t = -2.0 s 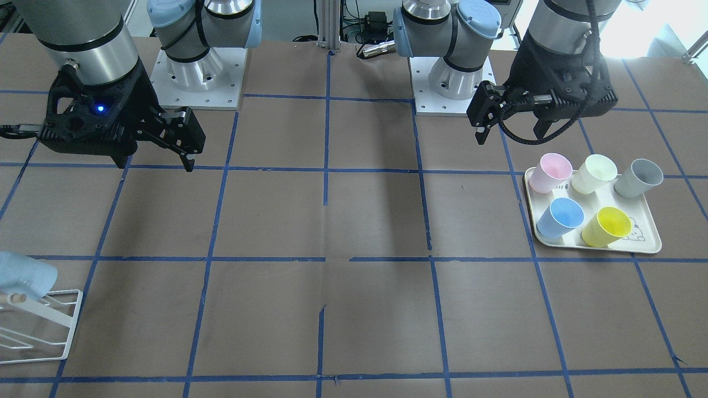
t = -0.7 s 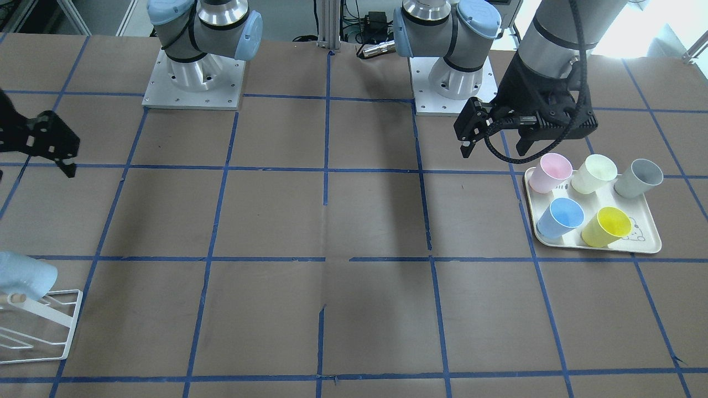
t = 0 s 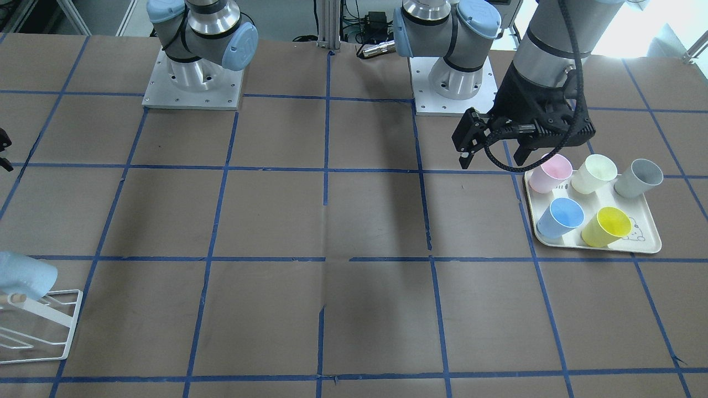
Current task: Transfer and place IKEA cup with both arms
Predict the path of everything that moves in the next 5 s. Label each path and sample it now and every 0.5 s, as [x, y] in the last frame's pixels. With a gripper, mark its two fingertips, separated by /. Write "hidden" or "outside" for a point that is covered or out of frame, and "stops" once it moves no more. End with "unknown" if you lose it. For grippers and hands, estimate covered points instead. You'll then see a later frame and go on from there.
light blue cup: [24, 275] [24, 275] [24, 275] [24, 275] [24, 275] [22, 275] [14, 275] [28, 246] [45, 212] [63, 179] [137, 160]
robot's left gripper: [514, 162]/[464, 165] [513, 164]/[464, 168] [515, 163]/[466, 167] [516, 165]/[466, 169] [515, 166]/[465, 169] [518, 164]/[468, 168] [517, 163]/[466, 166] [515, 163]/[465, 166] [508, 163]/[459, 165] [490, 161]/[447, 156] [457, 153]/[425, 136]
robot's right gripper: [9, 168]/outside [3, 201]/outside [16, 229]/outside [20, 241]/outside [24, 248]/outside [26, 251]/outside [15, 256]/outside [3, 223]/outside [3, 176]/outside [63, 154]/[32, 181] [140, 132]/[124, 164]

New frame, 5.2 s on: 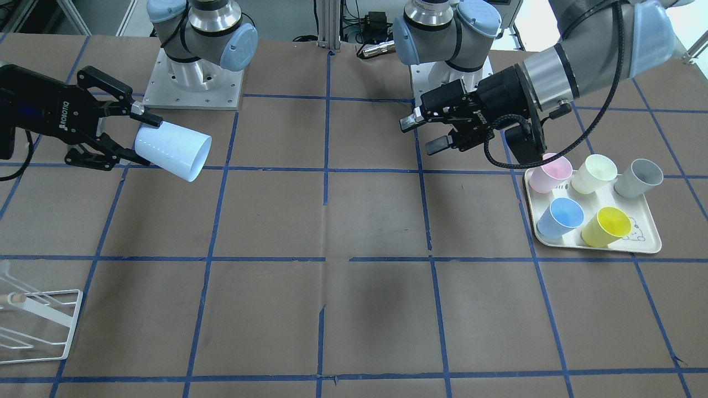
light blue cup: [174, 150] [214, 139] [254, 127] [292, 116] [302, 112] [313, 107] [319, 105] [319, 106] stops
robot's left gripper: [425, 150]/[401, 128] [383, 143]/[375, 118] [364, 136]/[357, 108] [354, 139]/[350, 110] [350, 141]/[347, 113] [334, 130]/[327, 100] [331, 130]/[324, 100] [331, 132]/[324, 105] [325, 126]/[321, 112] [330, 121]/[329, 119] [332, 122]/[332, 121]
robot's right gripper: [163, 125]/[154, 158] [223, 110]/[220, 146] [256, 97]/[255, 135] [273, 91]/[272, 129] [288, 85]/[287, 124] [300, 81]/[299, 121] [301, 82]/[299, 121] [301, 82]/[299, 121] [301, 82]/[299, 121] [300, 84]/[299, 123] [294, 72]/[294, 128]

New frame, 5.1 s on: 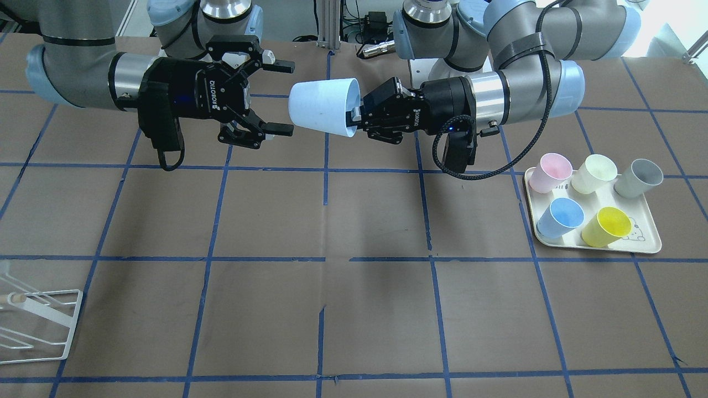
light blue cup: [325, 106] [369, 153] [448, 181] [550, 185] [610, 190] [666, 195] [662, 211] [659, 227] stops
robot's left gripper: [334, 125]/[334, 124] [379, 165]/[378, 164] [460, 191]/[458, 191] [573, 189]/[571, 188] [654, 175]/[652, 175] [686, 201]/[684, 201] [683, 228]/[682, 227] [678, 238]/[676, 237] [675, 238]/[673, 238] [675, 240]/[673, 239] [693, 240]/[669, 231]
robot's right gripper: [294, 70]/[293, 127] [291, 59]/[288, 114] [287, 70]/[280, 119] [264, 116]/[239, 147] [229, 154]/[189, 166] [211, 171]/[166, 178] [207, 178]/[161, 185] stops

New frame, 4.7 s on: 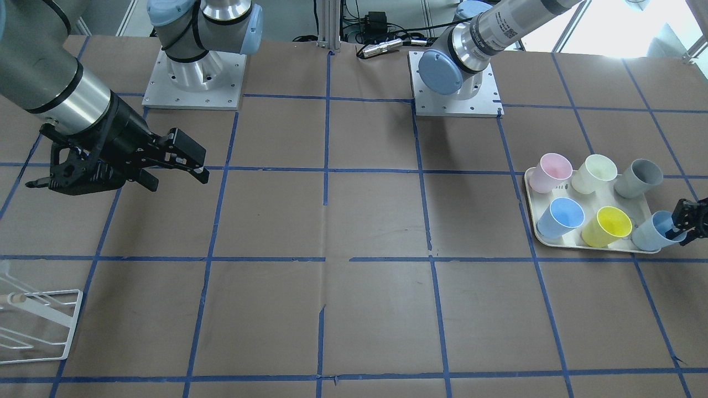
robot's left gripper: [676, 241]/[671, 239] [703, 237]/[670, 225] [700, 225]/[661, 213] [638, 203]/[593, 199] [539, 165]/[488, 167] [512, 135]/[458, 135] [522, 135]/[468, 133] stops
robot's right gripper: [205, 178]/[159, 185] [205, 176]/[159, 183] [204, 173]/[157, 180] [203, 170]/[157, 177] [202, 166]/[155, 174] [202, 166]/[155, 174] [202, 169]/[155, 176] [199, 173]/[152, 180] [171, 183]/[119, 185] [183, 173]/[129, 171] [184, 169]/[129, 167]

